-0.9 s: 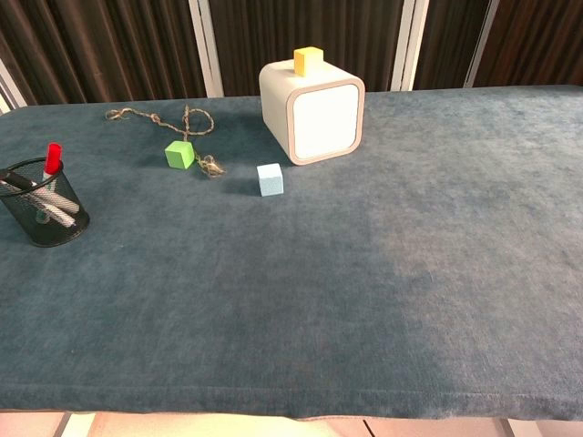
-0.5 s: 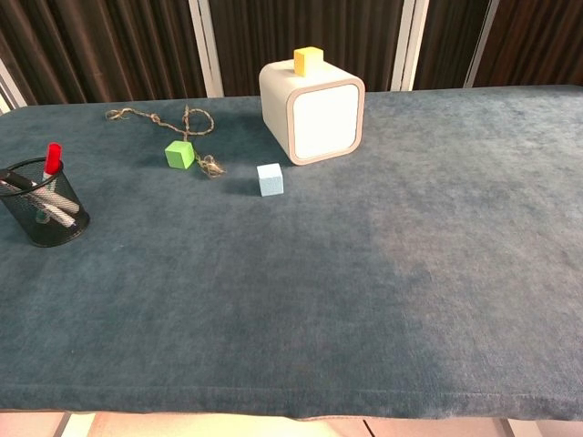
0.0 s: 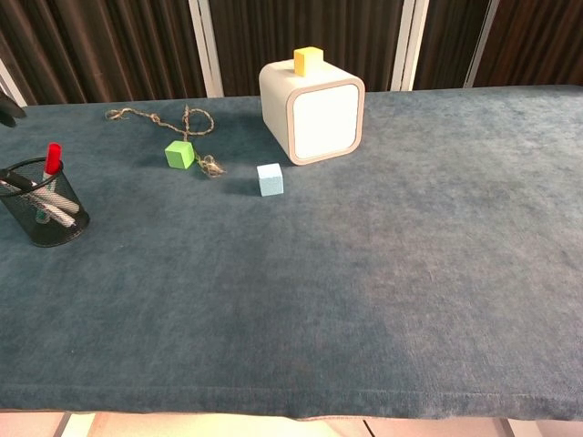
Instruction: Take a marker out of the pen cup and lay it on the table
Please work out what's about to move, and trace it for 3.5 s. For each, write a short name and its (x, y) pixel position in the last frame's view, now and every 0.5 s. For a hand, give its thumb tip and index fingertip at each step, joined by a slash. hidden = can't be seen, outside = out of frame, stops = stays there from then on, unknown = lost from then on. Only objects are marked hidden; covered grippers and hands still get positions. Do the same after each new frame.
white marker with black cap: (40, 191) (40, 191) (38, 191) (25, 168) (62, 127) (170, 141) (200, 193) (207, 199)
five-fingered robot hand: (0, 168)/(14, 126) (19, 188)/(38, 164) (18, 183)/(31, 172) (10, 155)/(18, 151) (55, 111)/(60, 104) (171, 129)/(185, 114) (171, 175)/(199, 115) (51, 135)/(69, 43)

